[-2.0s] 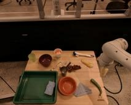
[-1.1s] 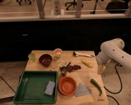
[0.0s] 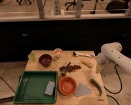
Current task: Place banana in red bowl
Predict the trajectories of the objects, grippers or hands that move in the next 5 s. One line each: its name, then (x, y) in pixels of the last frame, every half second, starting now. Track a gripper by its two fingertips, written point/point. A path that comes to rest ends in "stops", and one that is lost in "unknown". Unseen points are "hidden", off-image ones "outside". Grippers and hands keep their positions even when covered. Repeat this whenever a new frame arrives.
robot's right gripper: (97, 73)/(95, 60) (96, 73)/(94, 61) (96, 73)/(93, 61) (95, 73)/(92, 62) (94, 74)/(91, 62) (93, 74)/(90, 63) (93, 74)/(90, 63) (92, 73)/(88, 62) (90, 73)/(87, 62) (89, 73)/(86, 62) (88, 72)/(85, 62)

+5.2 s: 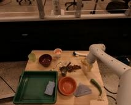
yellow banana: (87, 64) (88, 65) (89, 67) (89, 67) stops
robot's right gripper: (88, 72)/(84, 62) (86, 69)/(85, 64) (88, 66)/(87, 66) (89, 67)/(89, 66) (89, 70)/(89, 68) (89, 72)/(89, 71) (89, 74)/(87, 70) (94, 75)/(90, 65) (94, 75)/(92, 64) (94, 75)/(92, 64) (91, 72)/(90, 63)

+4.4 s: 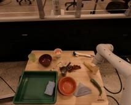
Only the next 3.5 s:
yellow banana: (89, 67) (89, 67) (90, 68) (91, 68) (91, 68) (92, 68) (93, 69) (93, 69)
robot's right gripper: (94, 75)/(92, 64) (92, 73)/(90, 63) (89, 71)/(88, 67) (89, 69)/(88, 69) (91, 67)/(90, 66) (92, 66)/(92, 65) (92, 68)/(92, 67) (91, 70)/(90, 70)

